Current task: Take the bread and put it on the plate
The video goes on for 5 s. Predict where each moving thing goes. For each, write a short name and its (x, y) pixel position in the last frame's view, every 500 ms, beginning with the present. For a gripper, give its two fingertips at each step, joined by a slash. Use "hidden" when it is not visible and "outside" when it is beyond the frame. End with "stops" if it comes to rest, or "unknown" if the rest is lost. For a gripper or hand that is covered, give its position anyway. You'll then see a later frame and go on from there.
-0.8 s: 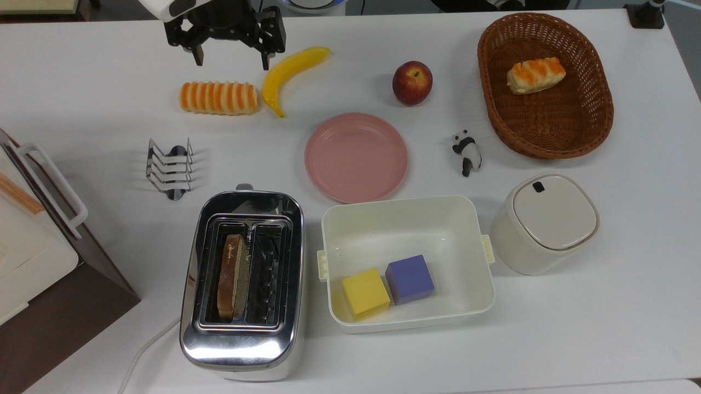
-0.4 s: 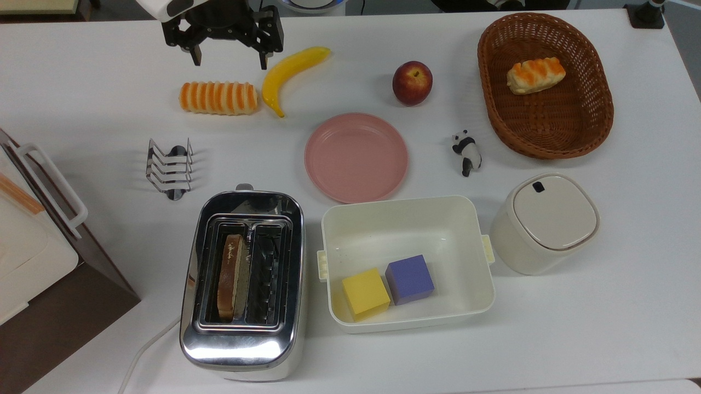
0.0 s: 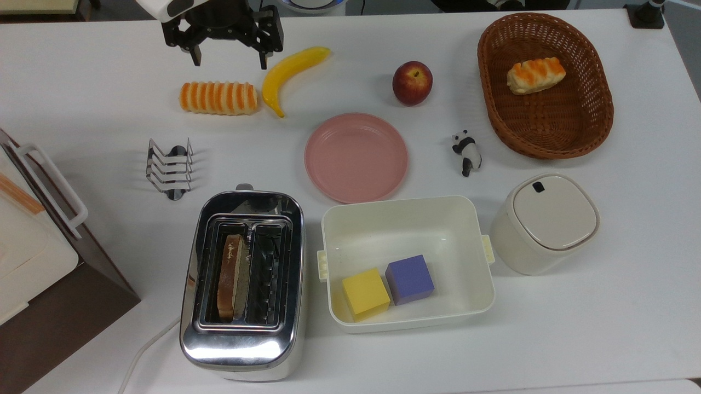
slice of brown bread: (234, 276) (234, 276) (234, 276) (234, 276) (234, 276) (237, 278) (236, 280) (201, 265) (236, 189) (326, 100) (349, 114)
gripper: (202, 62)/(262, 65) (202, 62)/(263, 65) (210, 68)/(260, 68) (218, 103)/(250, 101) (207, 204)/(244, 206) (229, 247)/(266, 250) (231, 255)/(244, 257) (197, 223)/(205, 224) (221, 146)/(227, 146) (312, 76)/(317, 75) (332, 100)/(336, 99)

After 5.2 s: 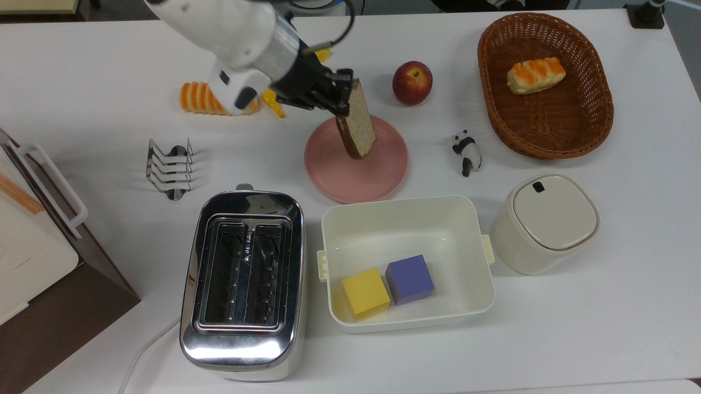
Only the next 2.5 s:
slice of brown bread: (356, 120) (355, 155) stops
gripper: (344, 111)/(348, 111) (346, 126)/(374, 123) (324, 115)/(374, 106) (282, 88)/(339, 88) (222, 49)/(283, 56) unknown

